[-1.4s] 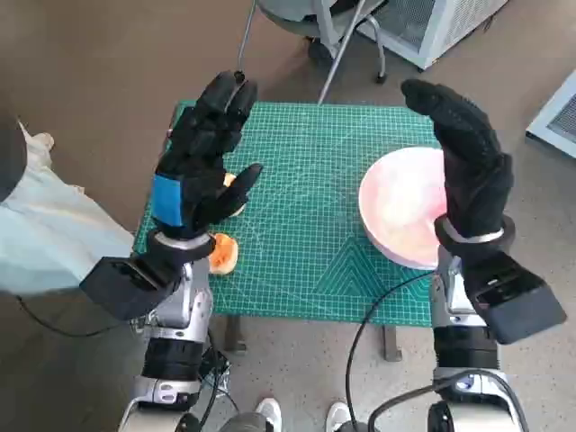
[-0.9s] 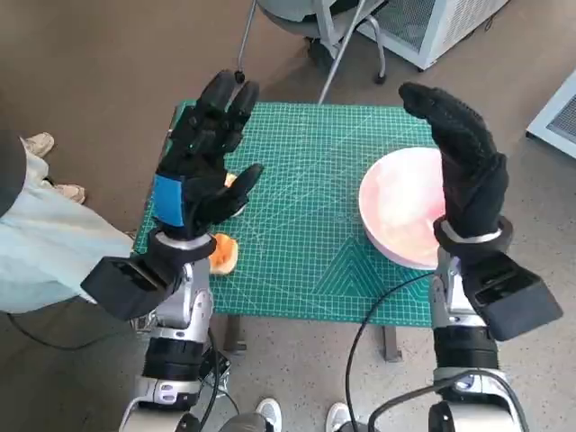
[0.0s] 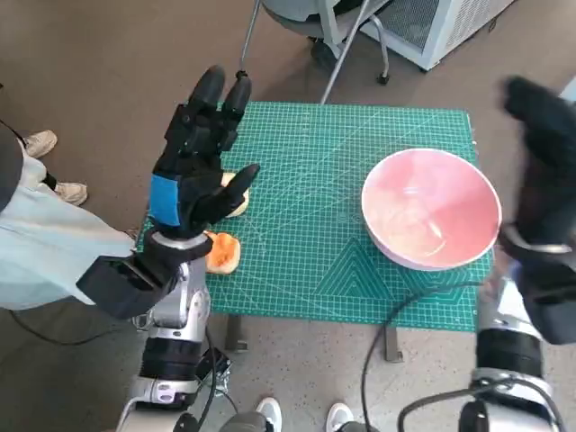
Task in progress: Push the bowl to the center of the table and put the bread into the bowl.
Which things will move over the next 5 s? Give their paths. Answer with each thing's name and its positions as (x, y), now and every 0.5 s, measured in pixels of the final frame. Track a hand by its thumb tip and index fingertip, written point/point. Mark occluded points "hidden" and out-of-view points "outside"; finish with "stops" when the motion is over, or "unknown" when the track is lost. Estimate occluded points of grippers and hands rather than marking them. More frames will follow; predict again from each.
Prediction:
pink bowl: (428, 209) (427, 208) (426, 208) (421, 206) (389, 203) (361, 202) (347, 201) (341, 201) stops
left black robot hand: (256, 167)/(246, 78) (256, 171)/(245, 83) (255, 174)/(244, 88) (252, 177)/(241, 93) (242, 184)/(229, 97) (231, 191)/(214, 104) (222, 194)/(203, 110) (210, 214)/(201, 133) (196, 244)/(205, 170) (186, 274)/(216, 207) (191, 278)/(223, 218)
right black robot hand: (572, 155)/(509, 85) (566, 173)/(512, 120) (560, 191)/(515, 155) (552, 202)/(514, 181) (513, 176)/(474, 163) (496, 156)/(454, 142) (477, 148)/(436, 138) (481, 136)/(426, 116) (500, 122)/(423, 84) (509, 120)/(410, 63) (496, 148)/(393, 84)

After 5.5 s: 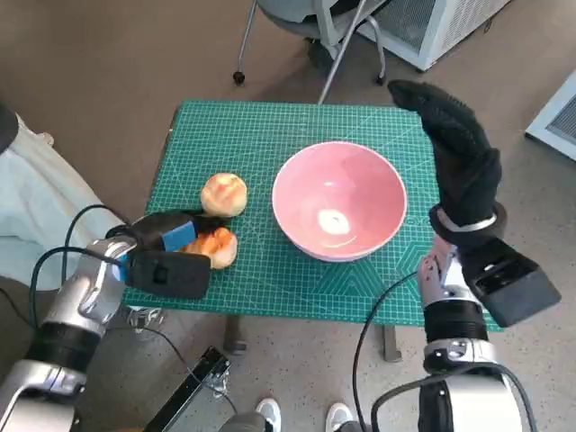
long ridged bread: (203, 247) (208, 239) (212, 230) (220, 215) (291, 160) (320, 175) (331, 188) (338, 206) (337, 228) stops
left black robot hand: (200, 269)/(227, 222) (202, 262)/(233, 212) (205, 254)/(239, 201) (209, 241)/(248, 184) (284, 189)/(326, 132) (314, 203)/(352, 155) (296, 199)/(335, 136) (275, 189)/(310, 112) (226, 177)/(247, 105) (214, 188)/(233, 120) (219, 198)/(238, 141)
right black robot hand: (496, 152)/(392, 86) (494, 157)/(392, 91) (493, 162)/(392, 95) (491, 166)/(392, 98) (491, 164)/(392, 99) (500, 168)/(397, 101) (511, 172)/(408, 102) (521, 175)/(418, 104) (523, 175)/(420, 104) (519, 171)/(417, 101) (522, 172)/(418, 99)

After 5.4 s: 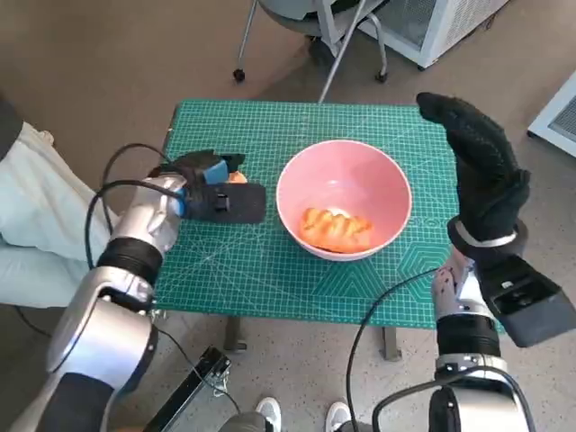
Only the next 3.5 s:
round bread bun: (229, 189) (227, 192) (221, 191) (236, 153) (304, 104) (336, 142) (357, 179) (350, 189)
left black robot hand: (223, 205)/(244, 158) (222, 209)/(243, 170) (217, 208)/(237, 176) (228, 174)/(249, 131) (289, 130)/(323, 76) (319, 166)/(362, 118) (331, 198)/(378, 140) (327, 170)/(339, 67)
right black robot hand: (527, 174)/(419, 97) (535, 183)/(429, 100) (532, 183)/(427, 101) (529, 181)/(422, 102) (524, 180)/(416, 104) (524, 181)/(416, 104) (531, 182)/(423, 101) (542, 181)/(437, 93)

